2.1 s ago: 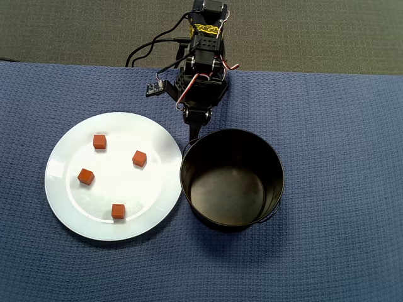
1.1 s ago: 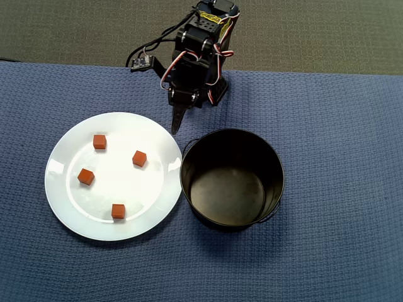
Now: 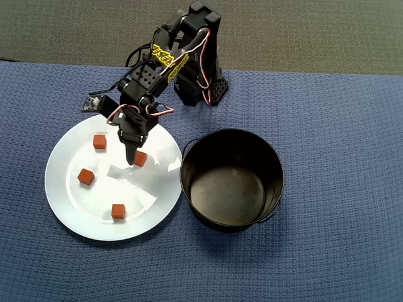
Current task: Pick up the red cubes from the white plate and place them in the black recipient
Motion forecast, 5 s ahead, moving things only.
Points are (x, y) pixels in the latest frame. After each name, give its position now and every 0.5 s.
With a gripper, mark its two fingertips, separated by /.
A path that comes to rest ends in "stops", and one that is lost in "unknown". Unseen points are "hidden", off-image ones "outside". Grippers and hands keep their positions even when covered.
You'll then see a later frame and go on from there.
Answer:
red cube: (139, 159) (140, 158) (141, 158) (141, 155) (191, 167) (259, 190) stops
red cube: (100, 142) (100, 142) (100, 142) (100, 142) (100, 142) (100, 142) (100, 142) (100, 142) (100, 142) (105, 142) (117, 144)
gripper: (139, 145)/(134, 159) (138, 154)/(133, 165) (143, 158)/(140, 167) (140, 151)/(139, 153) (191, 163)/(191, 165) (194, 155)/(197, 172) (122, 142)/(119, 150) (116, 133)/(117, 144) (108, 136)/(110, 148) (99, 139)/(101, 151) (98, 138)/(98, 140)

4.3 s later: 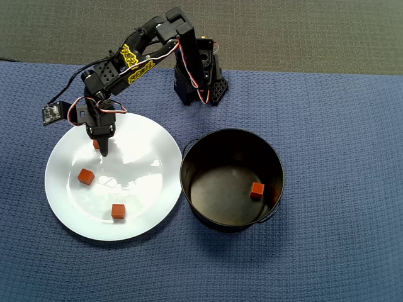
red cube: (100, 142) (112, 144) (125, 146) (153, 148) (212, 186) (224, 187) stops
gripper: (101, 139)/(103, 150) (99, 139)/(100, 146) (96, 137)/(96, 139) (155, 147)/(155, 149) (200, 151)/(204, 168) (117, 152)/(109, 166) (98, 162)/(91, 176) (92, 169)/(85, 182) (90, 172)/(83, 185) (89, 173)/(87, 178) (88, 172)/(87, 174)

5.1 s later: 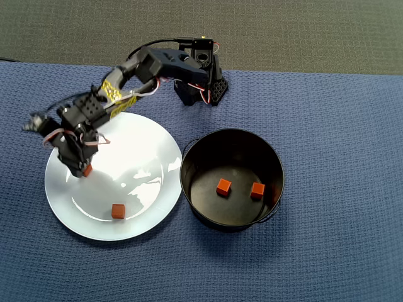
red cube: (84, 169) (135, 186) (186, 203) (225, 218) (218, 219) stops
red cube: (118, 211) (118, 211) (118, 211) (118, 211) (118, 211) (118, 211) (118, 211) (118, 211) (118, 212) (117, 208) (116, 203)
gripper: (86, 169)/(85, 171) (115, 153)/(114, 154) (230, 164)/(232, 168) (148, 175)/(142, 193) (125, 196)/(119, 214) (124, 203)/(120, 220) (118, 205)/(116, 218) (116, 205)/(114, 214) (115, 206)/(114, 215) (119, 205)/(118, 211) (120, 206)/(119, 208)

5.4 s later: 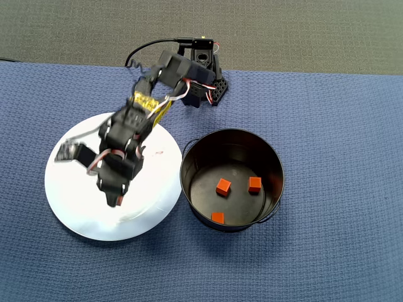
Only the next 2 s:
red cube: (116, 199) (171, 164) (218, 181) (244, 211) (243, 210)
gripper: (117, 198)/(116, 200) (155, 148)/(155, 150) (219, 155)/(230, 173) (186, 135)/(187, 142) (189, 132)/(189, 137)

